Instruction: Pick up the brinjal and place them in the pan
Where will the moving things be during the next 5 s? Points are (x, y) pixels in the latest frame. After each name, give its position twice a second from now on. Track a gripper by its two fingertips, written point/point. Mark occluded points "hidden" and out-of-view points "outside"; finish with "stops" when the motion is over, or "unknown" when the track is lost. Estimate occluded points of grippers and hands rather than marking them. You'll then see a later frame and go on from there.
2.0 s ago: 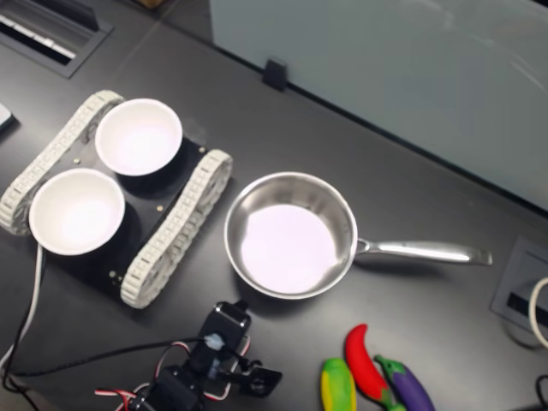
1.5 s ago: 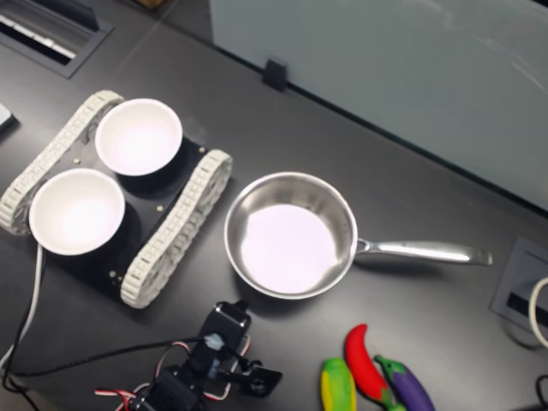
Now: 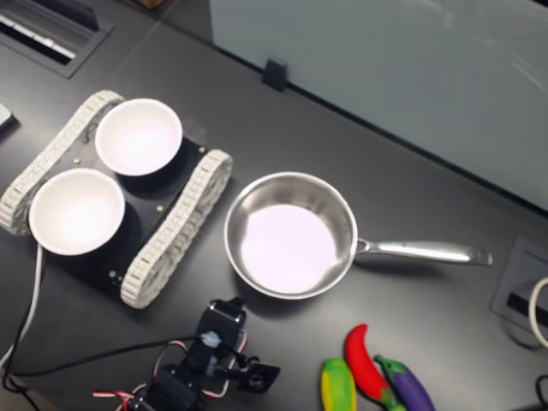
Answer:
robot's right gripper: (239, 300)/(238, 301) (240, 299)/(239, 300) (262, 308)/(261, 309) (294, 333)/(293, 333) (328, 360)/(326, 360) (356, 378)/(354, 377) (373, 389)/(370, 389) (391, 387)/(374, 386) (419, 403)/(375, 400) outside outside

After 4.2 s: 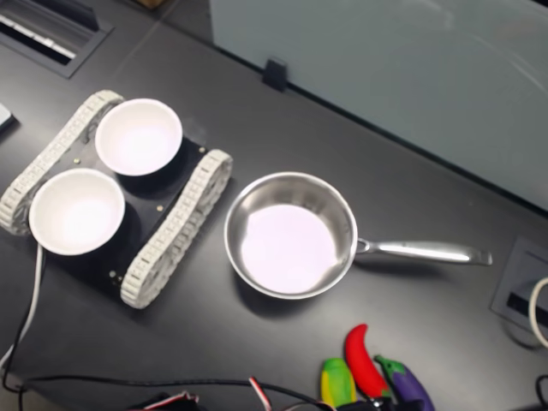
robot's right gripper: outside/(379, 408) outside outside outside outside outside outside (449, 405)/(389, 404) (436, 399)/(380, 398) (431, 395)/(380, 395) (423, 392)/(377, 392)

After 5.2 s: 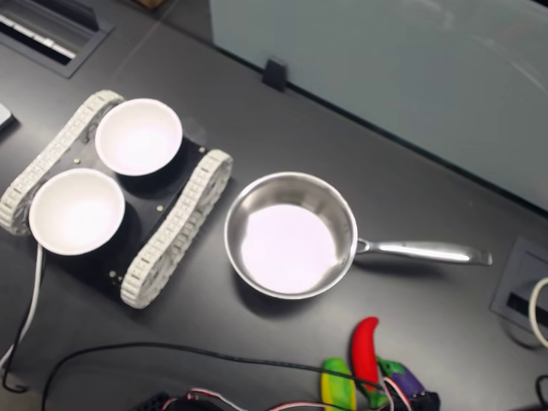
purple toy eggplant: (408, 390) (400, 392) (395, 393) (390, 394) (393, 399) (417, 404) (445, 397) (461, 379) (452, 345) (409, 288) (355, 241)
red toy chili pepper: (366, 363) (358, 361) (354, 362) stops
green and yellow toy corn: (338, 390) (336, 390) (331, 392) (327, 393) stops
robot's right gripper: (415, 392)/(376, 392) (402, 389)/(371, 389) (387, 390)/(373, 390) (383, 390)/(373, 390) (387, 393)/(378, 393) (422, 409)/(412, 408) outside (489, 392)/(478, 391) (478, 346)/(468, 346) (420, 274)/(413, 276) (357, 227)/(352, 231)

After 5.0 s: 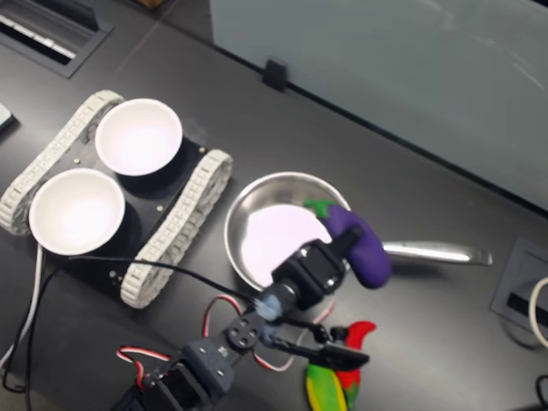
purple toy eggplant: (355, 241) (314, 222) (298, 220) (294, 223) (294, 227) (298, 231) (302, 235) (299, 235) (289, 238) stops
robot's right gripper: (357, 227)/(352, 231) (310, 208)/(306, 212) (295, 204)/(292, 209) (294, 208)/(290, 213) (292, 215)/(288, 220) (300, 223)/(297, 228) (300, 227)/(297, 232) (315, 210)/(296, 235) (316, 203)/(292, 234) (294, 202)/(281, 224) (267, 225)/(266, 226)

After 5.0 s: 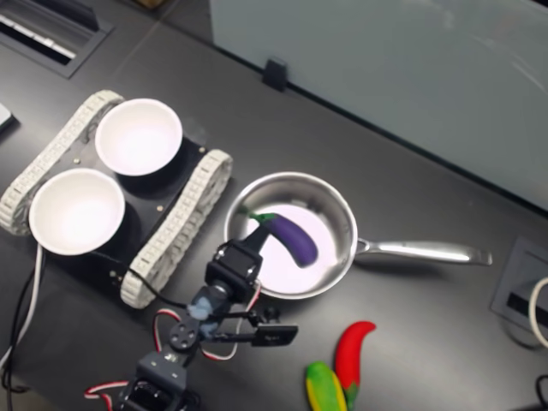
robot's right gripper: (267, 225)/(266, 226) (253, 234)/(253, 235) (249, 248)/(249, 249) (242, 260)/(242, 261) (238, 273)/(237, 274) (228, 278)/(228, 280) (228, 290)/(227, 291) (230, 298)/(229, 300) stops

